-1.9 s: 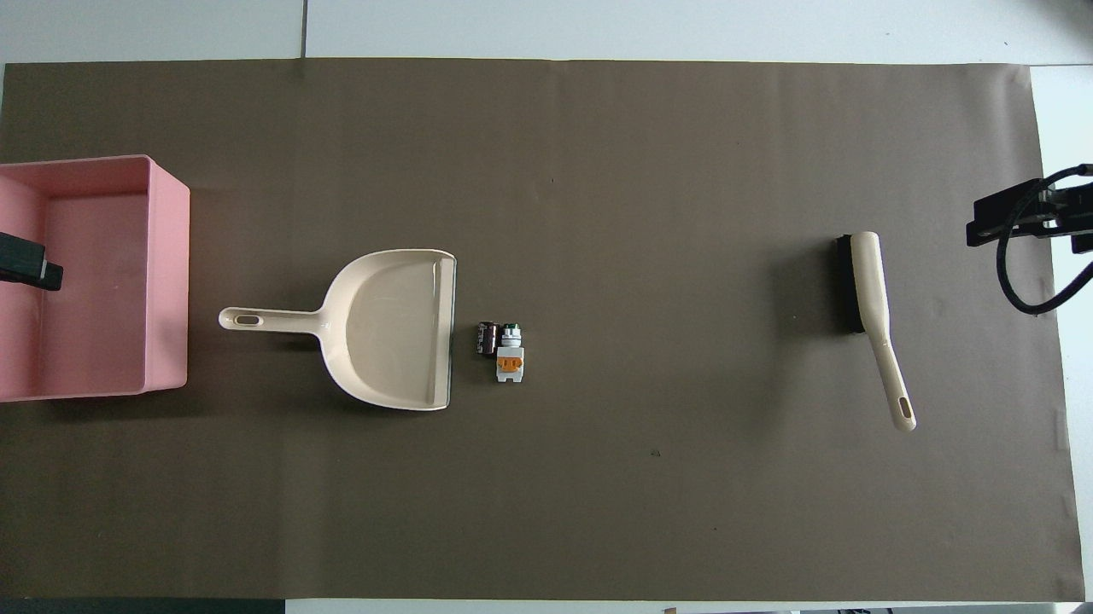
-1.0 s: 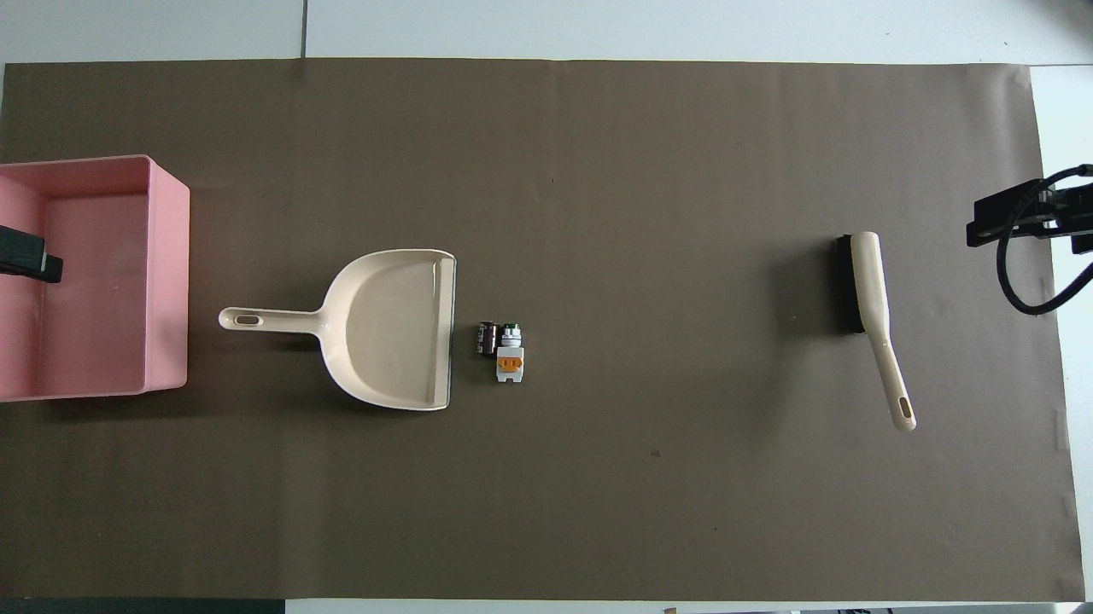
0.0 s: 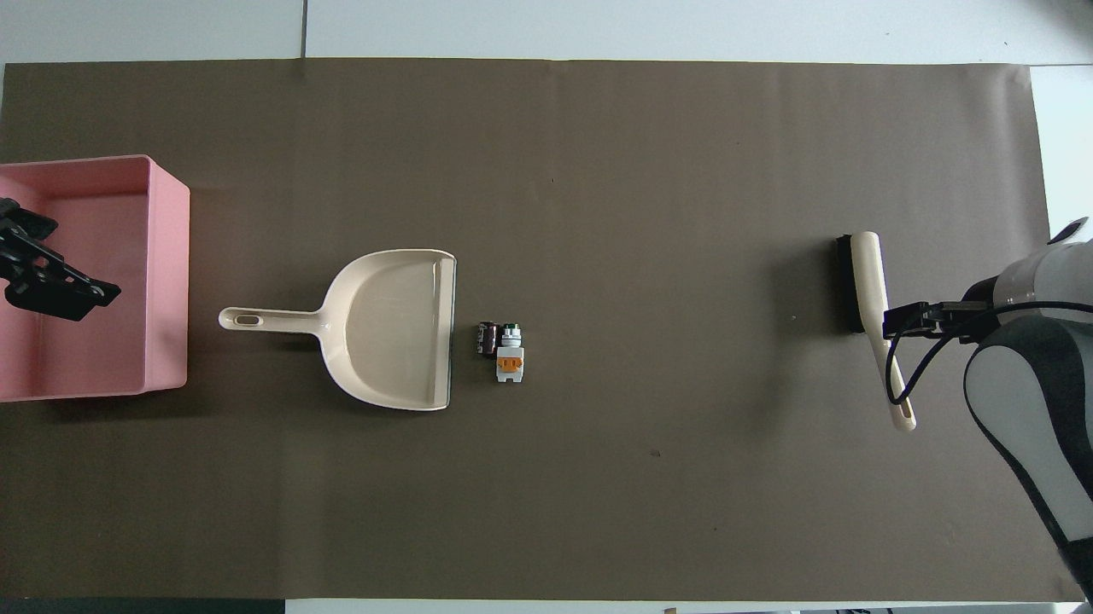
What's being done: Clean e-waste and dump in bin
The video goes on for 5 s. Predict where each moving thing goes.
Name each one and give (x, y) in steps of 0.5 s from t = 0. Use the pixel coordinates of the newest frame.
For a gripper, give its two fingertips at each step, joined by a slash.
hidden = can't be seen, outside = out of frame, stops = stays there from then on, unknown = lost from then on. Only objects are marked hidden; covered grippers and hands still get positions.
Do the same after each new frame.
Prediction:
beige hand brush with black bristles: (874, 317) (874, 317) (874, 317) (874, 317) (874, 317) (873, 315) (825, 311) (730, 327) (629, 376) (552, 402) (481, 409)
black cylindrical capacitor: (487, 338) (487, 338) (487, 338) (487, 338) (487, 338) (487, 338) (487, 338) (487, 338) (487, 338) (487, 338) (454, 326)
grey push-button switch with orange and green parts: (509, 353) (509, 353) (509, 353) (509, 353) (509, 353) (509, 353) (509, 353) (509, 353) (509, 353) (509, 353) (468, 353)
robot's left gripper: (100, 291)/(38, 230) (178, 319)/(156, 248) (238, 341)/(227, 278) (275, 356)/(266, 297) (298, 361)/(291, 306) (302, 356)/(295, 303) (303, 349)/(296, 304) (300, 330)/(296, 308) (280, 332)/(276, 309) (296, 338)/(295, 315) (306, 347)/(306, 324)
robot's right gripper: (960, 333)/(888, 329) (925, 355)/(862, 353) (919, 367)/(857, 365) (920, 369)/(863, 368) (912, 370)/(865, 370) (891, 370)/(875, 370) (859, 356)/(842, 355) (724, 387)/(705, 383) (619, 436)/(601, 431) (559, 458)/(541, 455) (487, 461)/(470, 460)

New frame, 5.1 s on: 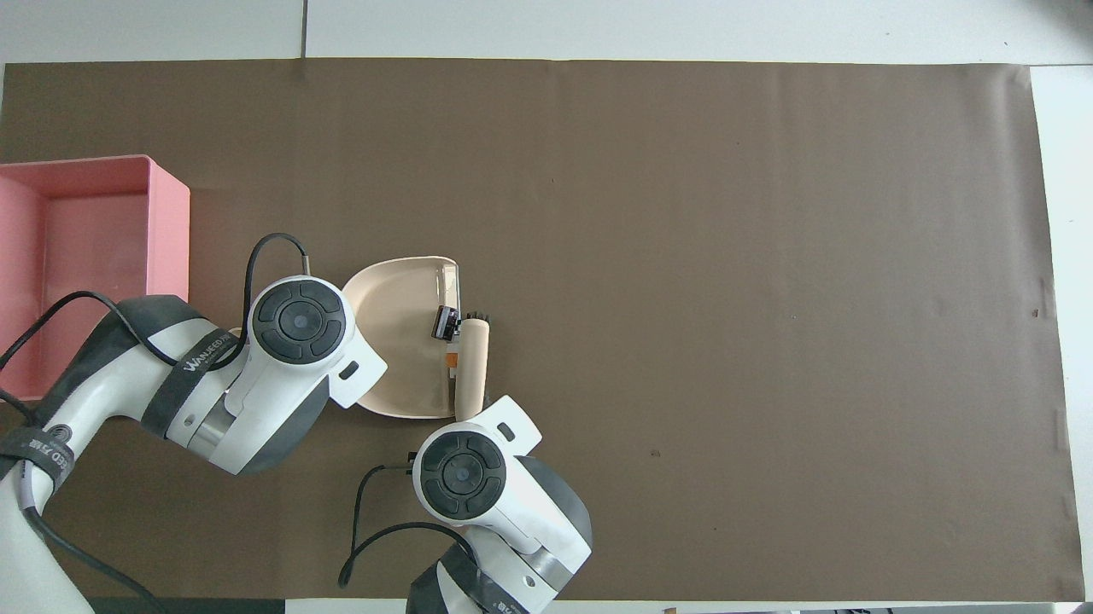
beige dustpan: (379, 336) (381, 338) (368, 325) (340, 315) (219, 284) (86, 272) (9, 271) (0, 274) (0, 282) (0, 287) hidden
beige hand brush with black bristles: (466, 409) (407, 389) (414, 389) (544, 365) (720, 331) (856, 299) (918, 300) (903, 310) (888, 310) stops
black cylindrical capacitor: (446, 322) (372, 316) (352, 304) (328, 295) (198, 263) (62, 253) hidden (2, 254) (100, 306) (130, 330) (135, 327)
grey push-button switch with orange and green parts: (458, 353) (390, 336) (373, 323) (346, 315) (219, 285) (80, 277) (6, 273) (12, 276) hidden hidden hidden
robot's left gripper: (307, 347)/(307, 325) (311, 348)/(311, 326) (299, 337)/(298, 315) (273, 330)/(273, 307) (125, 298)/(124, 272) outside outside outside outside outside outside
robot's right gripper: (472, 463)/(454, 462) (399, 446)/(381, 444) (410, 449)/(391, 447) (546, 437)/(524, 434) (748, 387)/(724, 386) (911, 348)/(889, 348) (946, 360)/(927, 362) (923, 368)/(906, 368) (901, 366)/(884, 367) (896, 366)/(876, 367) (925, 341)/(863, 346)

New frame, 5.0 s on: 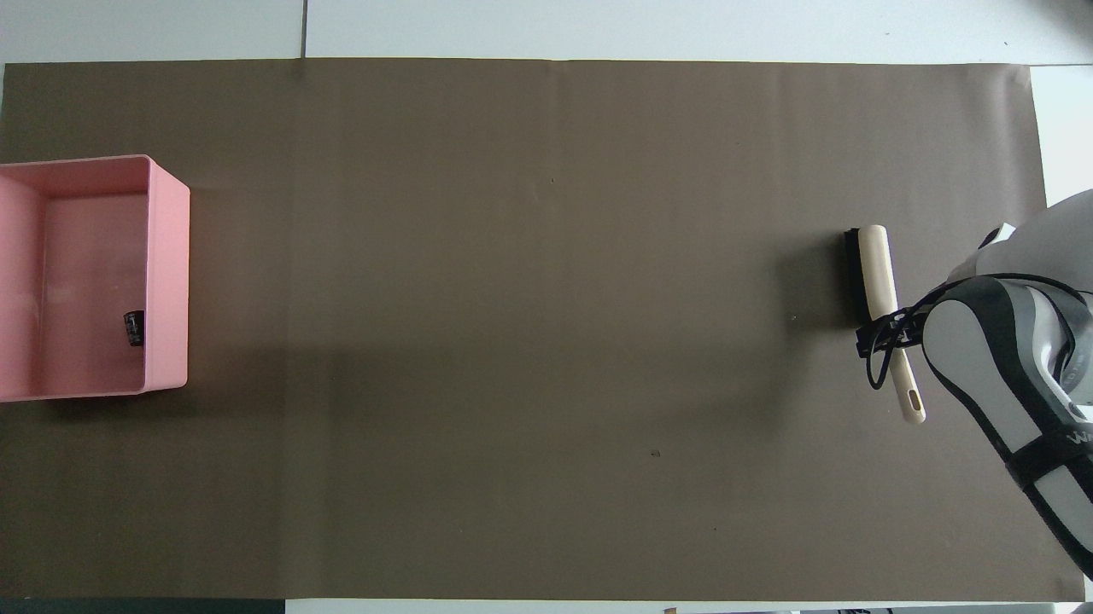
beige dustpan: hidden hidden (0, 290) (58, 277) (221, 301) (336, 330) (351, 333) stops
robot's left gripper: outside outside outside outside (158, 298)/(162, 272) (256, 327)/(260, 304) (280, 334)/(282, 312) (280, 349)/(278, 310) (274, 364)/(238, 309) (263, 328)/(195, 308) (177, 273)/(99, 273)
robot's right gripper: (923, 346)/(863, 351) (936, 278)/(863, 286) (1023, 246)/(930, 245) (1089, 265)/(989, 248) (1084, 264)/(985, 247) (1081, 263)/(981, 249) (1084, 262)/(983, 250) (1084, 262)/(982, 250) (1075, 262)/(973, 251) stops

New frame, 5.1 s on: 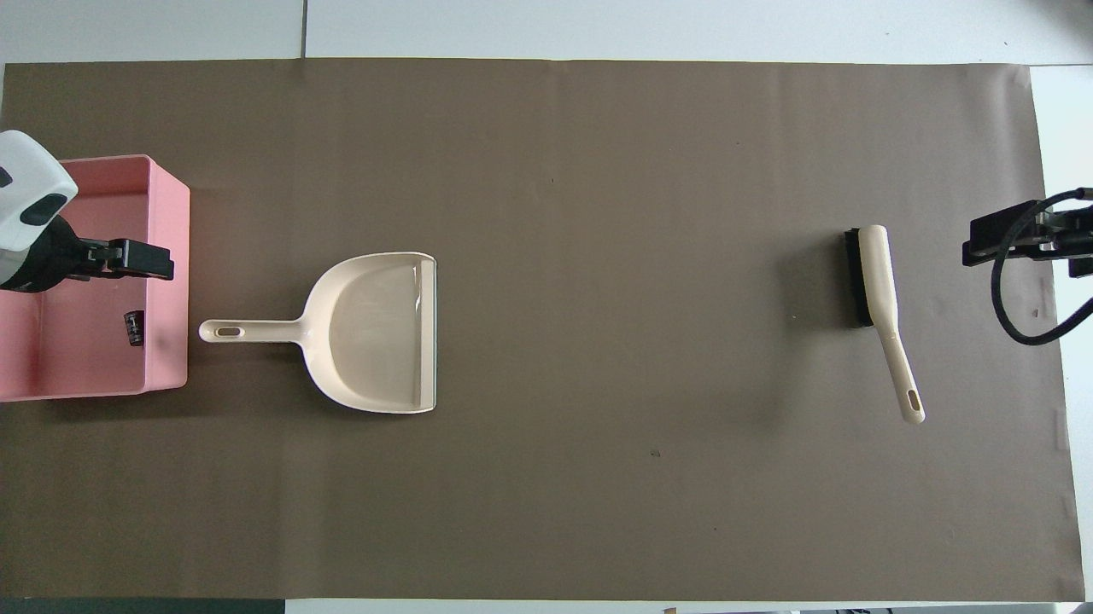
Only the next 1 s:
robot's left gripper: (152, 265)/(71, 267) (65, 253)/outside (81, 268)/outside

